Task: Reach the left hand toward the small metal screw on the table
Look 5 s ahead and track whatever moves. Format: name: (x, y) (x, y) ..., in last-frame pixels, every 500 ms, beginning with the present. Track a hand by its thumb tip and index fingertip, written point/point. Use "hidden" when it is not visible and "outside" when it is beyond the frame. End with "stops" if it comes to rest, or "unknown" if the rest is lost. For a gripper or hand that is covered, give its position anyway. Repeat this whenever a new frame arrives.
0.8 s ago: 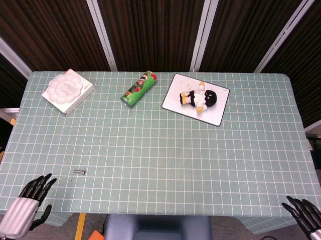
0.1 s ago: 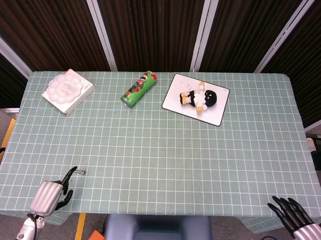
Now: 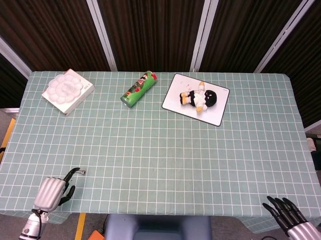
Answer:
left robot hand: (74, 186)/(79, 169) (77, 176)/(79, 166) (77, 175)/(79, 167) (75, 174)/(77, 169) (75, 173)/(76, 170) (76, 173)/(77, 170) (76, 172)/(77, 168) (79, 171)/(79, 167) (81, 172)/(83, 162) (71, 190)/(75, 171) (54, 218)/(58, 189)
right robot hand: (280, 223)/(263, 203) (278, 217)/(261, 199) (278, 217)/(260, 199) (278, 217)/(261, 199) (278, 217)/(260, 199) (278, 217)/(261, 199) (278, 217)/(260, 199) (278, 217)/(261, 199) (278, 217)/(261, 199) (282, 216)/(265, 197) (287, 215)/(270, 195)

